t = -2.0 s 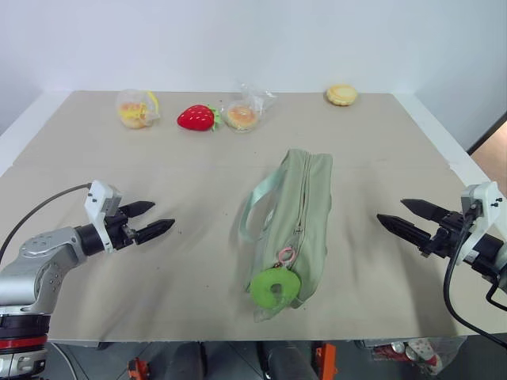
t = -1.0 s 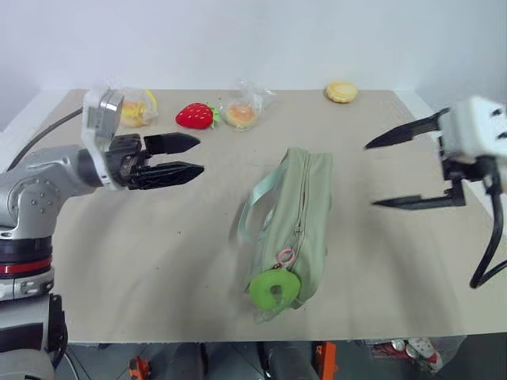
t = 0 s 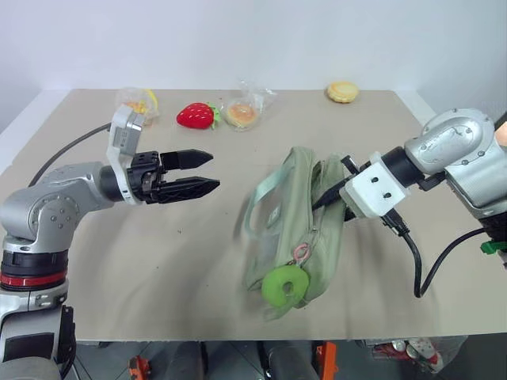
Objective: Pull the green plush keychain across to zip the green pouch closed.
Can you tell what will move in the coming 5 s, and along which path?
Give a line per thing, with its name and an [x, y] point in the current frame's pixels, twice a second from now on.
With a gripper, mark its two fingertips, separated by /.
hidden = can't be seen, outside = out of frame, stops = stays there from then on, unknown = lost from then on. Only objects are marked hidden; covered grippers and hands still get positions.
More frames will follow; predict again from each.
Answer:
green pouch: [298, 227] [289, 212] [281, 166] [269, 174] [260, 179] [253, 181] [245, 184] stops
green plush keychain: [285, 284] [273, 249] [223, 139] [199, 140] [187, 145] [181, 146] [174, 156] stops
left gripper: [214, 157]/[220, 183] [203, 153]/[212, 176] [177, 165]/[188, 186] [165, 172]/[177, 197] [151, 174]/[162, 205] [161, 151]/[170, 189] [158, 153]/[167, 189] [144, 157]/[154, 185] [138, 153]/[150, 176] [141, 153]/[156, 170] [146, 153]/[166, 159]
right gripper: [312, 207]/[331, 221] [314, 199]/[327, 207] [300, 152]/[301, 158] [276, 166]/[276, 172] [258, 175]/[259, 181] [248, 178]/[248, 188] [261, 159]/[263, 187] [307, 142]/[309, 177] [315, 163]/[309, 193] [310, 172]/[301, 193] [310, 178]/[302, 187]

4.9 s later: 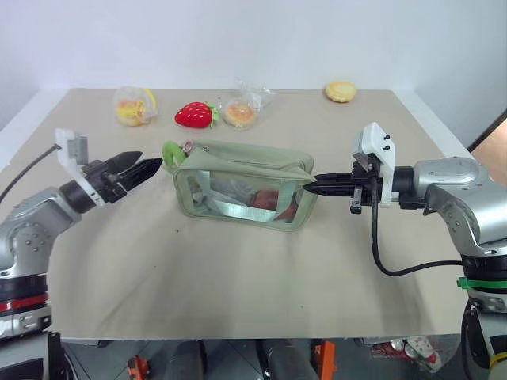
green plush keychain: [174, 156] [177, 154] [175, 153] [187, 137] [229, 135] [250, 140] hidden hidden hidden hidden hidden
left gripper: [143, 153]/[163, 159] [158, 154]/[177, 160] [167, 150]/[174, 154] [180, 127]/[185, 132] [233, 118]/[236, 127] [264, 70]/[274, 101] [265, 69]/[281, 112] [196, 94]/[213, 128] [179, 147]/[190, 178] [180, 163]/[190, 182] [183, 168]/[190, 177]

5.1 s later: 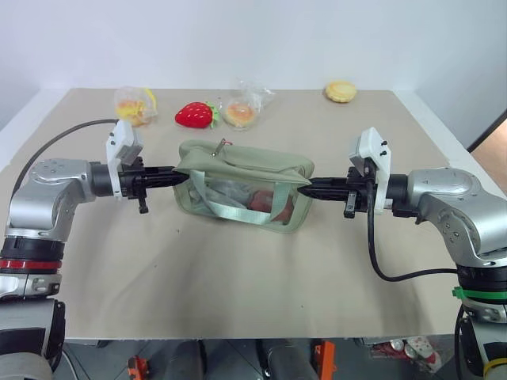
green pouch: [244, 185] [248, 188] [252, 188] [250, 190] [249, 193] [248, 194] [251, 192] [256, 188] [262, 184] [264, 187] [260, 189]
green plush keychain: hidden hidden hidden hidden hidden [246, 173] hidden hidden [364, 140] [352, 181] [334, 208]
left gripper: [183, 169]/[190, 176] [185, 174]/[193, 180] [189, 175]/[196, 181] [187, 180]/[195, 186] [185, 181]/[193, 187] [185, 180]/[193, 186] [186, 180]/[194, 185] [192, 179]/[200, 185] [197, 178]/[205, 184] [200, 179]/[209, 185] [197, 175]/[206, 182]
right gripper: [305, 181]/[297, 189] [315, 151]/[309, 188] [302, 82]/[282, 117] [268, 107]/[265, 144] [247, 137]/[257, 172] [234, 147]/[243, 171] [242, 153]/[247, 158] [292, 146]/[295, 151] [342, 139]/[344, 144] [347, 179]/[348, 184] [328, 204]/[326, 212]

